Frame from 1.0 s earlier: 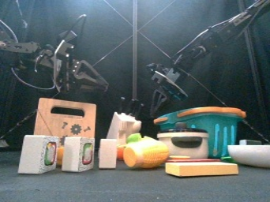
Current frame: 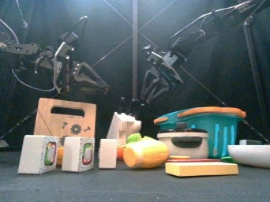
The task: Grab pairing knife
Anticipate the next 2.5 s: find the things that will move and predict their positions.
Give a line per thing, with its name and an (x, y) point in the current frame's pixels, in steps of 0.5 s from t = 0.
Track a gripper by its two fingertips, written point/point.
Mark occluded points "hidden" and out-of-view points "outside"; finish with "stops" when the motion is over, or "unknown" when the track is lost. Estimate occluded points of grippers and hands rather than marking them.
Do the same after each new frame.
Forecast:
pale wooden knife block: (122, 134) (122, 134) (122, 134) (122, 134) (118, 132) (117, 133)
right gripper: (142, 100)/(148, 102) (133, 109)/(141, 110) (130, 115)/(140, 116) (131, 116)/(138, 117) (134, 117)/(137, 118) (133, 117)/(136, 118)

